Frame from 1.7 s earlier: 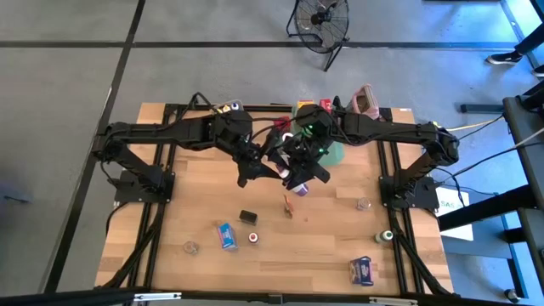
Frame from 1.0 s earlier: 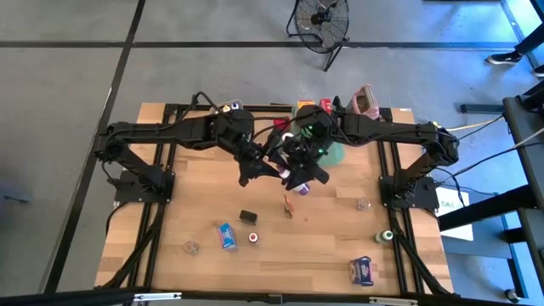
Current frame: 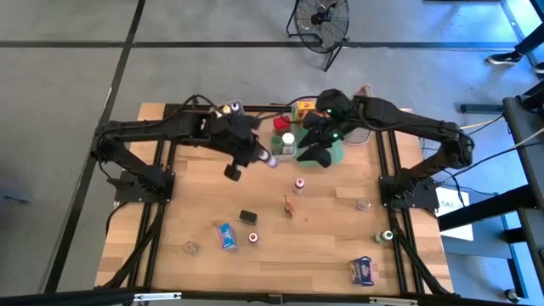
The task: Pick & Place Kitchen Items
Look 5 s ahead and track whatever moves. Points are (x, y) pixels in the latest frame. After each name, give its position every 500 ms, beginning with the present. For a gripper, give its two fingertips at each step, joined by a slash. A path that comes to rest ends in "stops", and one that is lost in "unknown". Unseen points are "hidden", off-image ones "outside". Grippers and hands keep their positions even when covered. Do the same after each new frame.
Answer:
purple food coloring bottle: (266, 157) (244, 128) (235, 115) (234, 116) (232, 119) (230, 122) (230, 123) (230, 123) hidden (230, 123) (230, 123)
robot's left gripper: (265, 152)/(262, 159) (236, 118)/(237, 124) (227, 109)/(230, 113) (225, 113)/(228, 118) (224, 112)/(228, 117) (225, 117)/(228, 122) (225, 116)/(229, 122) (224, 113)/(230, 122) (233, 115)/(237, 124) (234, 166)/(229, 177) (242, 196)/(236, 208)
robot's right gripper: (297, 161)/(298, 148) (294, 180)/(289, 164) (298, 201)/(288, 183) (296, 198)/(287, 180) (296, 198)/(287, 180) (296, 199)/(288, 181) (296, 201)/(288, 183) (297, 201)/(288, 183) (298, 201)/(289, 184) (300, 204)/(291, 186) (308, 217)/(297, 200)

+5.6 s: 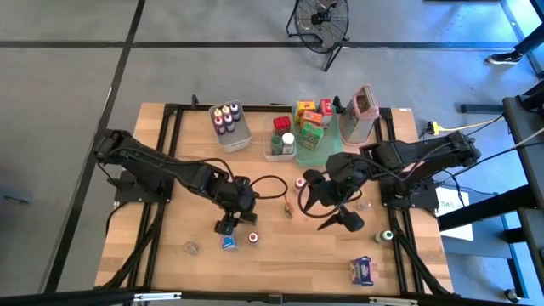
black spice tin: (248, 218) (248, 218) (248, 218) (248, 218) (248, 218) (248, 218) (248, 218) (248, 217) (245, 209) (245, 172) (256, 134)
robot's left gripper: (248, 207)/(243, 222) (249, 201)/(245, 217) (247, 210)/(243, 226) (249, 203)/(246, 220) (250, 206)/(247, 222) (251, 207)/(247, 223) (252, 208)/(248, 223) (251, 210)/(249, 219) (248, 208)/(247, 214) (248, 172)/(247, 179) (254, 120)/(257, 126)
robot's right gripper: (318, 230)/(304, 213) (322, 235)/(308, 218) (320, 240)/(306, 224) (321, 241)/(306, 225) (320, 240)/(306, 224) (320, 240)/(306, 223) (321, 238)/(307, 222) (321, 238)/(307, 222) (325, 242)/(311, 226) (328, 239)/(313, 223) (328, 222)/(317, 205)

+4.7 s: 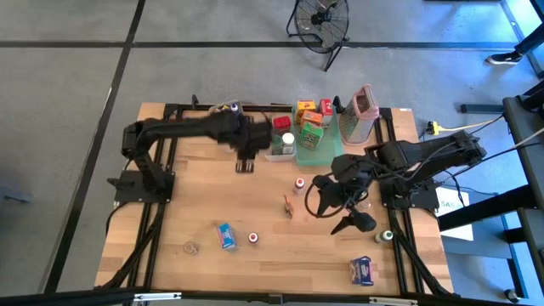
black spice tin: (247, 152) (262, 122) (267, 127) (268, 128) (269, 129) (272, 131) (275, 132) (276, 133) stops
robot's left gripper: (251, 147)/(251, 154) (258, 111)/(262, 116) (265, 123)/(269, 126) (270, 123)/(273, 128) (271, 126)/(272, 131) (277, 127)/(278, 133) (280, 128)/(281, 134) (283, 128)/(284, 134) (284, 128)/(284, 135) (281, 130)/(282, 137) (281, 132)/(281, 138)
robot's right gripper: (331, 234)/(317, 218) (325, 216)/(314, 199) (324, 211)/(313, 194) (325, 210)/(315, 193) (325, 208)/(314, 191) (324, 205)/(313, 188) (323, 202)/(313, 185) stops

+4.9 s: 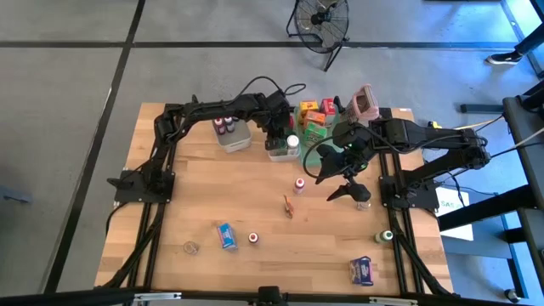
robot's left gripper: (281, 132)/(282, 139) (283, 130)/(284, 137) (279, 131)/(279, 138) (279, 131)/(279, 138) (279, 132)/(279, 139) (281, 131)/(281, 138) (282, 133)/(282, 140) (285, 130)/(285, 140) (283, 118)/(284, 128) (262, 137)/(261, 146) (253, 149)/(252, 158)
robot's right gripper: (327, 201)/(316, 185) (327, 201)/(316, 185) (327, 201)/(316, 185) (327, 201)/(316, 185) (326, 201)/(315, 185) (326, 201)/(315, 185) (326, 201)/(315, 185) (327, 201)/(316, 185) (326, 201)/(315, 185) (330, 203)/(320, 187) (350, 216)/(346, 201)

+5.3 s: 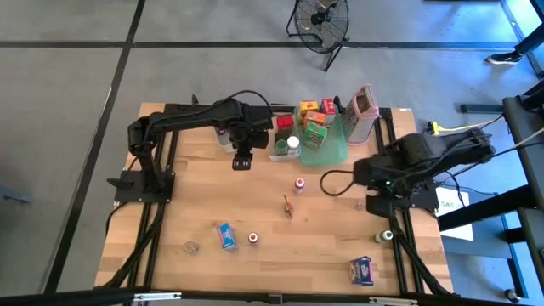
robot's left gripper: (249, 152)/(248, 162) (242, 148)/(242, 158) (245, 130)/(246, 141) (249, 145)/(249, 156) (252, 163)/(251, 174) (252, 165)/(251, 176) (253, 163)/(251, 175) (250, 159)/(248, 170) (247, 156)/(245, 168) (244, 158)/(242, 170) (244, 159)/(241, 170)
robot's right gripper: (367, 207)/(369, 191) (379, 197)/(383, 182) (369, 209)/(372, 194) (369, 215)/(371, 201) (366, 237)/(366, 222) (359, 257)/(361, 243) (339, 259)/(340, 246) (337, 254)/(343, 244) (345, 255)/(359, 249) (360, 271)/(381, 269) (357, 276)/(377, 274)

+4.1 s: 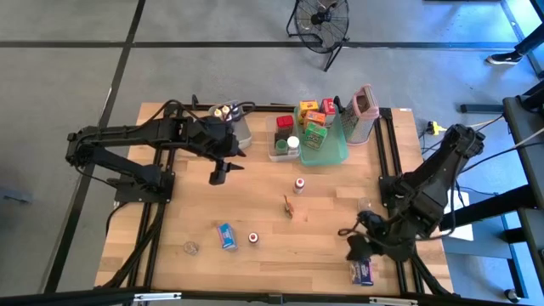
dark blue carton: (361, 271) (361, 271) (361, 271) (361, 271) (360, 271) (360, 271) (349, 268) (341, 246) (349, 199) (356, 152) (352, 135)
robot's left gripper: (246, 157)/(244, 169) (244, 158)/(242, 170) (243, 159)/(241, 170) (241, 164)/(239, 174) (244, 162)/(242, 173) (244, 169)/(240, 179) (240, 184)/(235, 193) (236, 184)/(231, 193) (234, 172)/(230, 181) (233, 164)/(231, 172) (238, 154)/(237, 162)
robot's right gripper: (348, 260)/(363, 256) (359, 274)/(379, 272) (357, 276)/(377, 273) (356, 272)/(376, 268) (354, 271)/(374, 266) (356, 269)/(368, 266) (353, 267)/(359, 266) (334, 237)/(339, 235) (337, 162)/(341, 158) (350, 133)/(353, 129) (341, 139)/(343, 135)

